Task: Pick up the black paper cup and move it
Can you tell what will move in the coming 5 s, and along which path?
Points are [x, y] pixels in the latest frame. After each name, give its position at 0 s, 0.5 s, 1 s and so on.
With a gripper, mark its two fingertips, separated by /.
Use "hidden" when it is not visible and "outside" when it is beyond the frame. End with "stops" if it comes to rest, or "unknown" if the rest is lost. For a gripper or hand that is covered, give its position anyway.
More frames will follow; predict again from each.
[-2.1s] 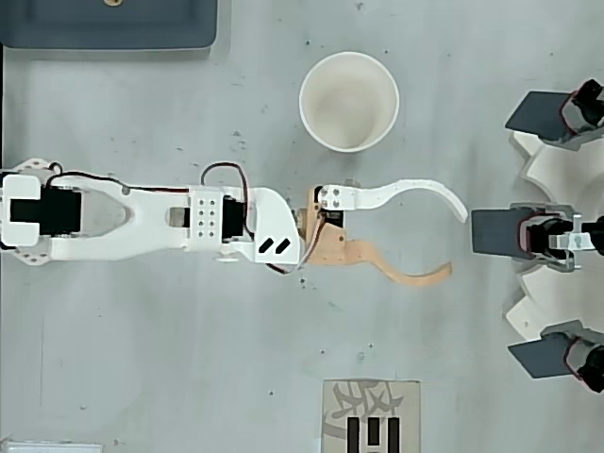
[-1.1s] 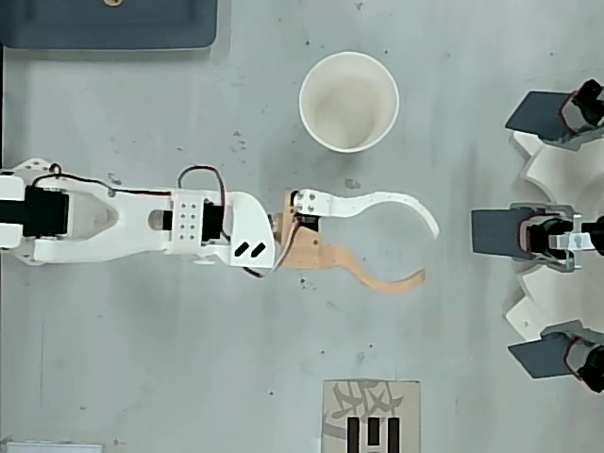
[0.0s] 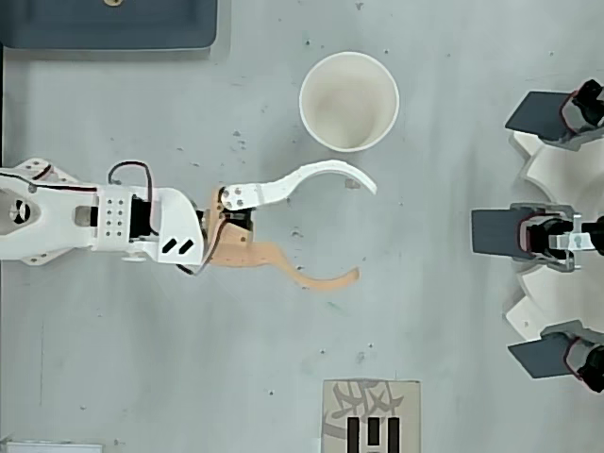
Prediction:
gripper: [334, 238]/[335, 206] [298, 236]/[300, 189] [279, 212]/[277, 158] [272, 186]/[264, 122] [286, 168]/[274, 105] [319, 153]/[305, 90] [342, 131]/[325, 70] [359, 122]/[342, 62] [360, 118]/[343, 62] [360, 119]/[346, 71] [361, 120]/[352, 91]

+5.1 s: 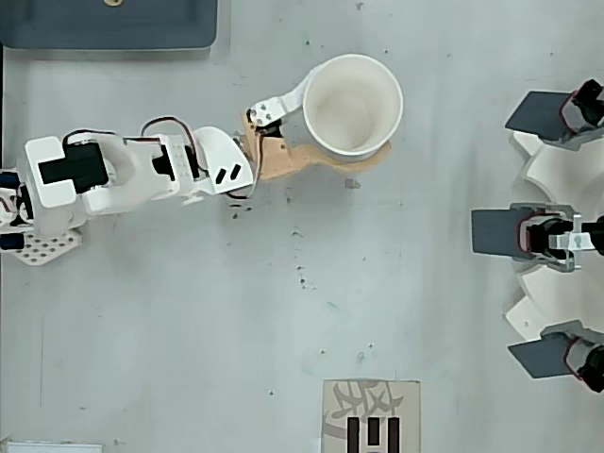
white paper cup: [353, 106] [352, 111] [340, 115] [323, 119] [296, 130] [281, 169] [298, 203] [329, 224] [368, 227] [391, 229] [406, 231]
gripper: [360, 120]/[353, 96] [360, 120]/[355, 105] [356, 118]/[352, 103] [333, 124]/[328, 109] [308, 138]/[303, 122] [294, 174]/[292, 158] [299, 214]/[298, 198] [335, 228]/[336, 212] [377, 233]/[378, 216] [394, 233]/[395, 217] [411, 234]/[411, 218]

